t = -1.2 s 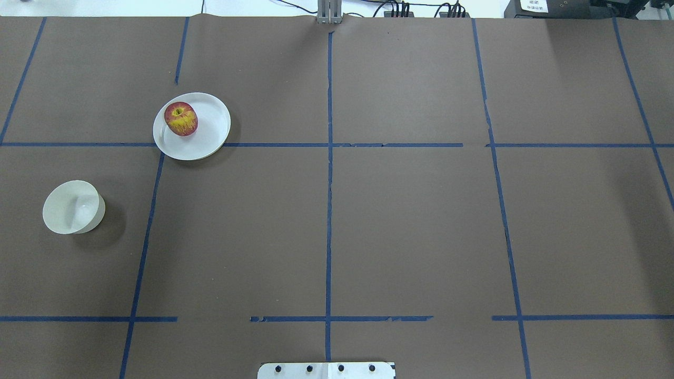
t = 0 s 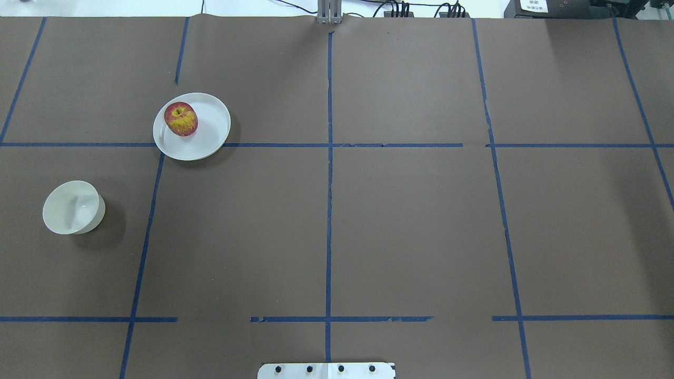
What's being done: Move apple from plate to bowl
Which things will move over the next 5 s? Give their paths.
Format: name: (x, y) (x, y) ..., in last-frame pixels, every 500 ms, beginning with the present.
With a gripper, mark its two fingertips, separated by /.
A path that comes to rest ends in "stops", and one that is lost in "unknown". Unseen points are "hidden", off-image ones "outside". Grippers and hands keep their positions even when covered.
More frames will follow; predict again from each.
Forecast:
red-yellow apple: (181, 119) (181, 119) (181, 119) (181, 119) (180, 118) (175, 111) (169, 104) (142, 112) (83, 141) (58, 168) (61, 189)
robot's left gripper: outside (69, 81)/(111, 83) (147, 97)/(185, 97) (158, 108)/(194, 109) (162, 116)/(198, 117) (165, 123)/(200, 125) (166, 117)/(192, 118) (138, 101)/(166, 100) (68, 140)/(99, 141) (38, 173)/(69, 173) (54, 195)/(84, 194)

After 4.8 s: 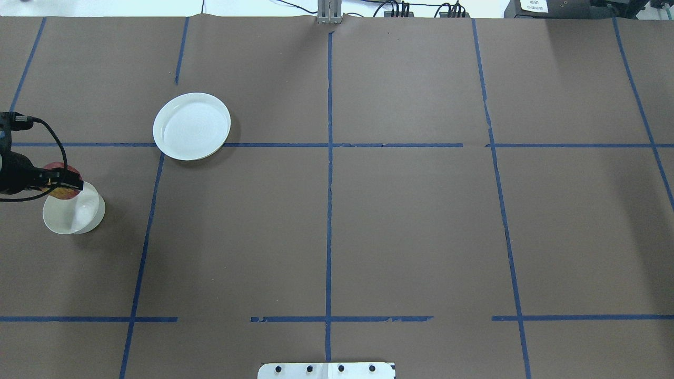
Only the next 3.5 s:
red-yellow apple: (62, 181) (61, 197) (72, 195) (77, 197) stops
robot's left gripper: (51, 187)/(81, 186) (45, 205)/(75, 204) (62, 200)/(90, 199) (61, 201)/(90, 200) (54, 198)/(89, 198) outside/(38, 169) outside outside

